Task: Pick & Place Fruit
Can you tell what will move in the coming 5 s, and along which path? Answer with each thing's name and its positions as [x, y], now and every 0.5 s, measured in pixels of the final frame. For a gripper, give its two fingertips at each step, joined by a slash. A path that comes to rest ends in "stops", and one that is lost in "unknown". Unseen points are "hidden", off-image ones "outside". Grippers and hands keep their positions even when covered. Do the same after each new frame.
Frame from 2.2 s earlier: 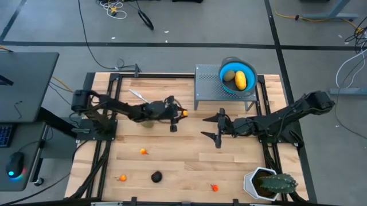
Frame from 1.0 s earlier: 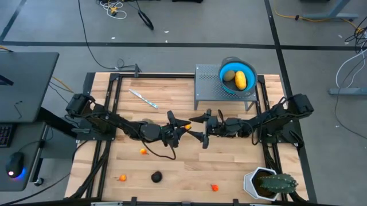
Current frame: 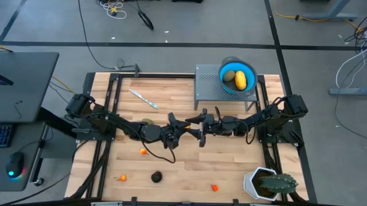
yellow-orange cherry: [188, 126] [188, 126] [188, 126] [192, 116] [217, 92] [227, 86] [231, 84] stops
robot's left gripper: [191, 125]/[190, 129] [190, 125]/[190, 129] [190, 126]/[190, 131] [185, 117]/[188, 127] [190, 120]/[190, 132] [189, 120]/[189, 132] [189, 120]/[189, 132] [183, 119]/[184, 131] [180, 123]/[181, 136] [178, 128]/[180, 141] [175, 130]/[178, 142]
robot's right gripper: [184, 128]/[185, 120] [183, 128]/[184, 122] [183, 127]/[184, 122] [186, 120]/[188, 115] [214, 92]/[218, 88] [232, 85]/[237, 81] [234, 82]/[243, 76] [219, 133]/[217, 122] [212, 161]/[207, 151] [214, 187]/[207, 177] [215, 192]/[208, 182]

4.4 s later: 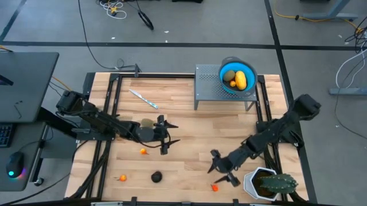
red cherry: [215, 188] [215, 188] [215, 188] [215, 187] [214, 186] [214, 185] [212, 181] [212, 165] [223, 124] [236, 91] [237, 84]
robot's left gripper: [178, 127]/[180, 140] [176, 130]/[178, 142] [175, 129]/[178, 141] [174, 129]/[177, 140] [174, 129]/[177, 140] [174, 129]/[177, 140] [174, 129]/[177, 140] [174, 129]/[177, 141] [174, 135]/[176, 146] stops
robot's right gripper: [214, 184]/[208, 174] [214, 190]/[208, 181] [216, 189]/[210, 180] [216, 192]/[209, 183] [215, 192]/[209, 183] [214, 189]/[210, 183] [209, 185]/[207, 179] [209, 170]/[208, 165] [222, 119]/[226, 115] [234, 88]/[239, 85] [234, 82]/[239, 77]

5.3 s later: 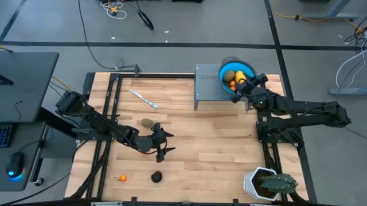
dark avocado: [157, 177] [157, 177] [157, 177] [157, 177] [157, 177] [157, 176] [160, 171] [173, 154] [186, 136] [188, 134] [189, 132]
robot's left gripper: [174, 136]/[176, 147] [169, 152]/[167, 163] [158, 165]/[155, 179] [159, 170]/[155, 187] [159, 171]/[156, 186] [161, 171]/[158, 185] [162, 169]/[161, 179] [179, 139]/[181, 148] [189, 130]/[189, 138] [190, 128]/[190, 134] [191, 127]/[191, 133]
robot's right gripper: [234, 79]/[243, 73] [216, 128]/[214, 119] [211, 144]/[208, 135] [211, 147]/[209, 138] [211, 146]/[208, 137] [211, 146]/[208, 137] [210, 146]/[208, 137] [203, 146]/[202, 136] [196, 141]/[196, 130] [193, 140]/[194, 126] [187, 139]/[188, 125]

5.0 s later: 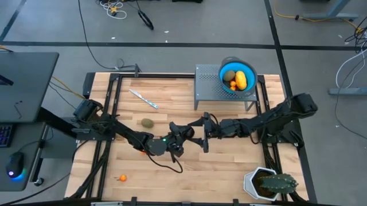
dark avocado: [189, 132] [188, 132] [188, 132] [196, 116] [227, 85] [249, 71] [248, 77] [247, 82] [245, 84] stops
robot's left gripper: [191, 127]/[191, 133] [191, 127]/[191, 134] [188, 128]/[189, 135] [176, 126]/[182, 136] [184, 143]/[186, 156] [186, 148]/[186, 160] [185, 145]/[186, 157] [186, 143]/[188, 155] [176, 136]/[179, 147] [149, 123]/[157, 130] [145, 120]/[150, 129]
robot's right gripper: [187, 139]/[188, 125] [186, 136]/[187, 127] [186, 135]/[187, 126] [192, 119]/[195, 110] [227, 84]/[237, 79] [243, 70]/[253, 66] [241, 75]/[251, 70] [239, 76]/[253, 69] [224, 96]/[230, 84] [219, 130]/[216, 116] [213, 135]/[209, 120]

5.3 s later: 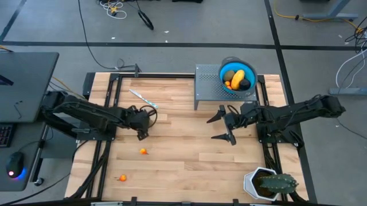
brown kiwi: [147, 123] [147, 123] [147, 123] [159, 127] [170, 130] [182, 135] [189, 136] [191, 136] [191, 136] [192, 128] [197, 110]
robot's left gripper: [143, 118]/[147, 128] [146, 117]/[150, 129] [145, 117]/[149, 128] [148, 122]/[151, 129] [171, 124]/[173, 132] [180, 130]/[182, 138] [189, 132]/[190, 141] [189, 132]/[191, 141] [190, 132]/[191, 141] [188, 126]/[190, 138] [176, 114]/[180, 127]
robot's right gripper: [211, 138]/[207, 123] [211, 141]/[206, 126] [210, 139]/[206, 124] [210, 139]/[206, 124] [207, 140]/[203, 124] [195, 144]/[192, 128] [193, 148]/[190, 132] [192, 144]/[190, 129] [192, 141]/[190, 132] [191, 138]/[190, 129] [193, 116]/[197, 108]

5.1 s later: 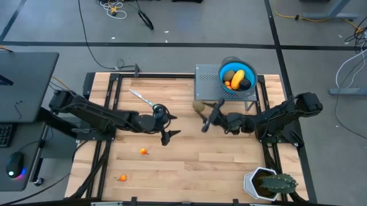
brown kiwi: [198, 106] [227, 72] [232, 70] [229, 77] [228, 81] stops
yellow-orange cherry: [143, 151] [143, 151] [143, 151] [143, 151] hidden hidden hidden [142, 152] [143, 153] [144, 155] [165, 141]
robot's left gripper: [177, 117]/[181, 130] [173, 122]/[176, 133] [172, 124]/[175, 135] [172, 126]/[174, 137] [162, 137]/[161, 151] [148, 144]/[147, 157] [146, 145]/[146, 157] [143, 146]/[142, 157] [145, 148]/[144, 157] [146, 153]/[145, 157] [168, 134]/[168, 140]
robot's right gripper: [195, 110]/[200, 102] [222, 76]/[230, 71] [228, 73]/[236, 68] [225, 74]/[235, 67] [217, 114]/[215, 102] [215, 137]/[209, 124] [209, 142]/[204, 128] [206, 144]/[201, 130] [205, 142]/[201, 128] [204, 139]/[201, 125] [196, 139]/[193, 126]

